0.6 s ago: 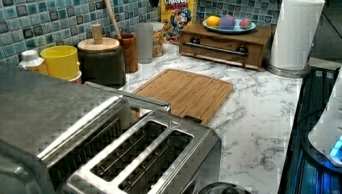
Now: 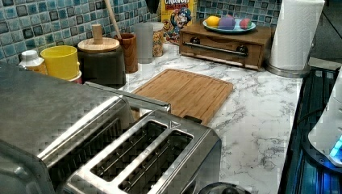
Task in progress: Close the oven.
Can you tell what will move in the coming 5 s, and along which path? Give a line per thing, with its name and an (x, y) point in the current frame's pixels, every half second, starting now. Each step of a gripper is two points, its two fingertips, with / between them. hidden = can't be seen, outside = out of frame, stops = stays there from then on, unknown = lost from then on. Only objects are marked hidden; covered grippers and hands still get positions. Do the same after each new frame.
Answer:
glass oven door with metal handle: (121, 106) (121, 106) (121, 106) (121, 106) (121, 106) (121, 106) (121, 106) (121, 106) (121, 106) (119, 104) (116, 99)
black robot gripper: (151, 13)/(154, 12) (147, 28)/(150, 28) (143, 44)/(146, 44) (143, 71)/(146, 70) (144, 95)/(147, 95) (142, 102)/(145, 102) (135, 100)/(138, 101) (130, 102)/(134, 103) (130, 102)/(134, 103) (129, 98)/(133, 99) (124, 88)/(128, 89)

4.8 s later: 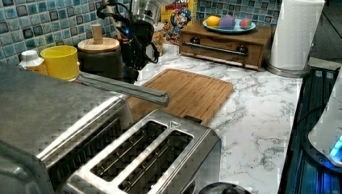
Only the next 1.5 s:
glass oven door with metal handle: (117, 100) (114, 98) (110, 95) (107, 93)
black robot gripper: (127, 89)/(130, 91) (119, 85)/(124, 86) (112, 80)/(117, 82) (105, 76)/(110, 77)

